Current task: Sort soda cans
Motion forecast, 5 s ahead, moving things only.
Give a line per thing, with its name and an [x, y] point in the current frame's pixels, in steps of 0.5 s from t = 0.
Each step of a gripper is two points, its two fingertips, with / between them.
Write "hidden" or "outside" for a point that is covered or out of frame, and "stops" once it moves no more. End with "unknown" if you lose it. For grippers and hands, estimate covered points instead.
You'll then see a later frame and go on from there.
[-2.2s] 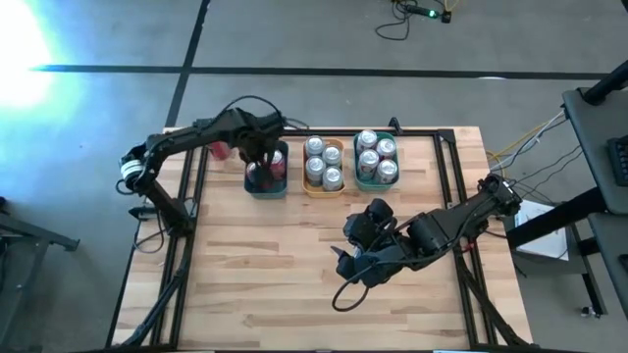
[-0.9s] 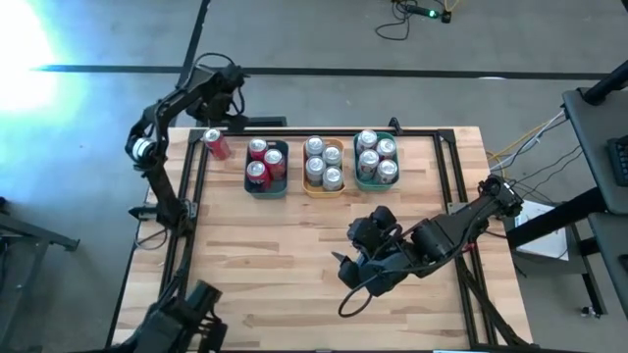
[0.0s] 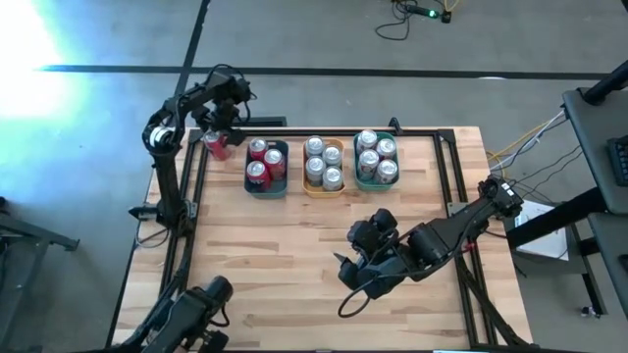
red soda can: [217, 144] [218, 146] [219, 140] [210, 126] [237, 151] [265, 179] hidden hidden hidden [275, 180] [273, 180]
left gripper: [203, 135]/[229, 147] [206, 137]/[227, 148] [209, 132]/[228, 142] [202, 119]/[222, 132] [232, 139]/[237, 160] [265, 165]/[257, 187] [279, 172]/[270, 193] stops
right gripper: [334, 253]/[336, 253] [334, 252]/[336, 252] [337, 251]/[339, 251] [349, 236]/[350, 236] [351, 232]/[353, 232] [352, 235]/[354, 234] [356, 239]/[358, 238] stops

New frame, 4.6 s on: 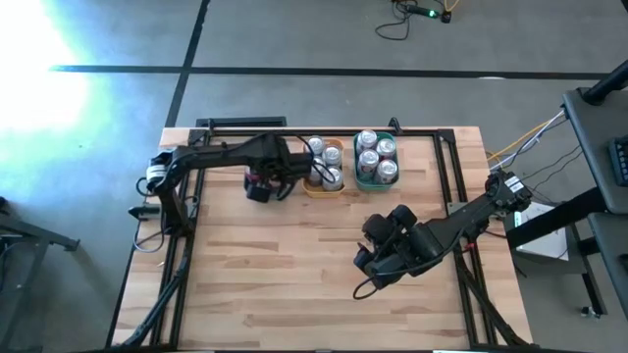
left gripper: [282, 172]/[271, 190] [281, 172]/[269, 191] [279, 172]/[267, 191] [276, 171]/[263, 191] [263, 164]/[256, 189] [261, 166]/[253, 190] [259, 167]/[251, 190] [258, 166]/[251, 189] [252, 163]/[246, 185] [242, 161]/[241, 179] [229, 158]/[232, 174]
right gripper: [357, 243]/[359, 242] [357, 243]/[359, 242] [357, 243]/[359, 242] [357, 244]/[359, 243] [355, 245]/[357, 244] [355, 246]/[357, 245] [354, 246]/[356, 245] [351, 244]/[353, 243] [337, 234]/[339, 233] [323, 217]/[325, 215] [335, 192]/[335, 189]

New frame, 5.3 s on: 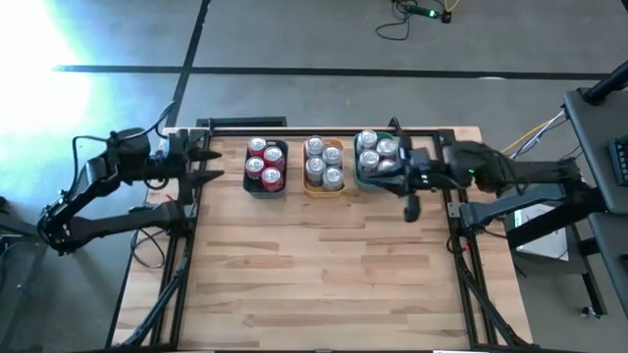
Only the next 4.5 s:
left gripper: [222, 155]/[225, 173] [231, 165]/[233, 182] [242, 169]/[242, 185] [252, 177]/[250, 192] [254, 197]/[249, 213] [255, 210]/[247, 227] [251, 221]/[243, 239] stops
right gripper: [364, 179]/[364, 176] [409, 171]/[409, 168] [414, 178]/[414, 176] [399, 190]/[399, 188] [407, 198]/[407, 195] [398, 209]/[398, 206] stops

